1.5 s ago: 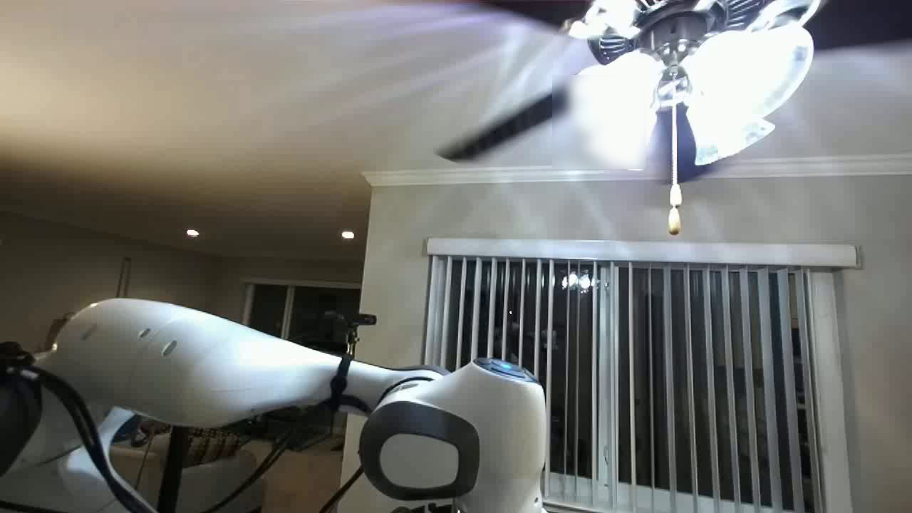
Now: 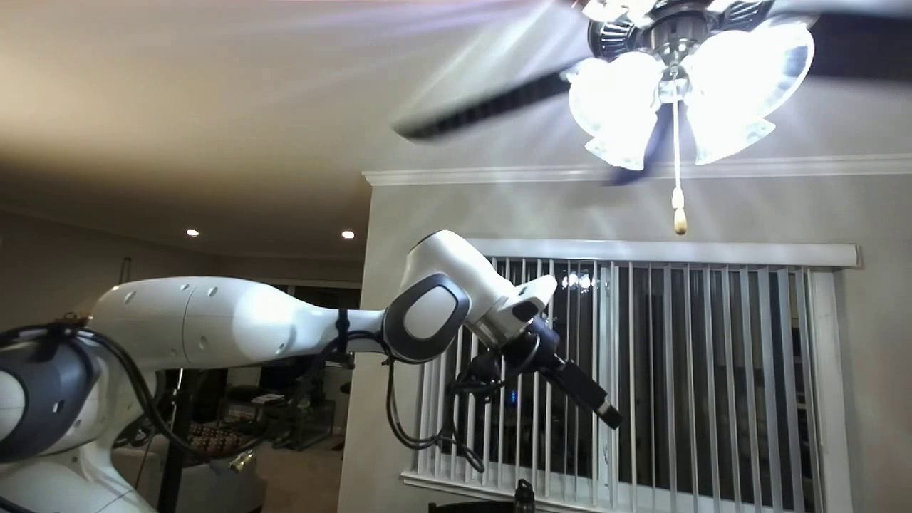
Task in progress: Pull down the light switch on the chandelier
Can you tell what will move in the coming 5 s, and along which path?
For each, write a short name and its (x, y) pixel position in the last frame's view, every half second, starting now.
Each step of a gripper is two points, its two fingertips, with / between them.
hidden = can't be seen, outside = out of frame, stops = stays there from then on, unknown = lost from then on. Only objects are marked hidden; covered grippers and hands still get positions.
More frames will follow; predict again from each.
wooden pull-chain knob: (680, 222) (677, 222) (678, 222) (679, 222) (678, 222) (675, 221) (679, 222) (680, 221) (675, 221) (679, 219) (669, 188)
gripper: (616, 425)/(589, 409) (649, 342)/(621, 331) (653, 326)/(625, 315) (631, 268)/(606, 269) (637, 235)/(611, 244) (677, 224)/(647, 237) (706, 225)/(678, 236) (710, 224)/(698, 227) (710, 218)/(689, 225) (704, 218)/(695, 221) (696, 220)/(692, 221)

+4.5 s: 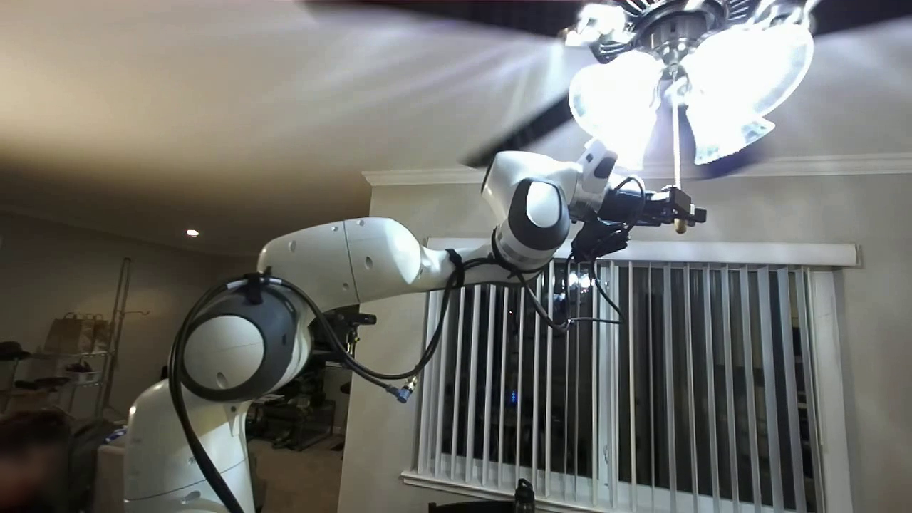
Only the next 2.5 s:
wooden pull-chain knob: (680, 221) (670, 190) (659, 159) (661, 171) (694, 211) (646, 208)
gripper: (704, 218)/(695, 221) (696, 218)/(692, 219) (698, 228)/(694, 229) (697, 241)/(680, 246) (688, 260)/(655, 268) (686, 272)/(650, 278)

